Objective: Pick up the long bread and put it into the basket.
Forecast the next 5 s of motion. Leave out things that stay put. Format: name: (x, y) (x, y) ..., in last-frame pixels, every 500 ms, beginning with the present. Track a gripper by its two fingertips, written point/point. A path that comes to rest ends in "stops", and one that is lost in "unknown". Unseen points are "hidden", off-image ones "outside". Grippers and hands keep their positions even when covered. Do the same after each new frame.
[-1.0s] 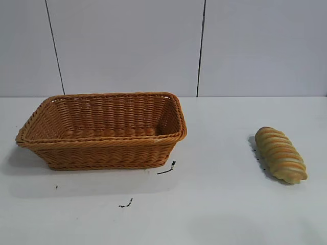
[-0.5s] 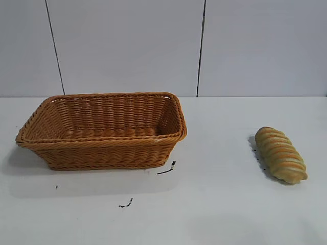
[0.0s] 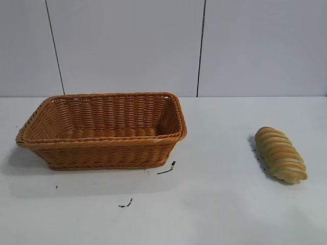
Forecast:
long ridged bread: (281, 155) (281, 155) (281, 155) (281, 155) (281, 153) (283, 146) (281, 60) (219, 32) (133, 65) (115, 93) (98, 120)
black robot gripper: outside outside outside (265, 128)/(317, 128) (262, 150)/(302, 148) (275, 148)/(295, 143) (271, 66)/(294, 58) (211, 41)/(229, 29) (131, 76)/(139, 63) (114, 104)/(122, 92) (97, 132)/(105, 121)

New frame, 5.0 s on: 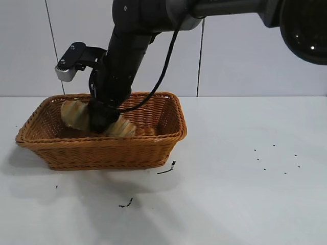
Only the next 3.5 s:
long ridged bread: (98, 120) (88, 143) stops
black robot gripper: (97, 132)/(105, 121) (92, 115)/(116, 99) (123, 78)/(160, 67) (179, 60)/(222, 58) (233, 54)/(279, 53) (275, 50)/(324, 49) outside outside

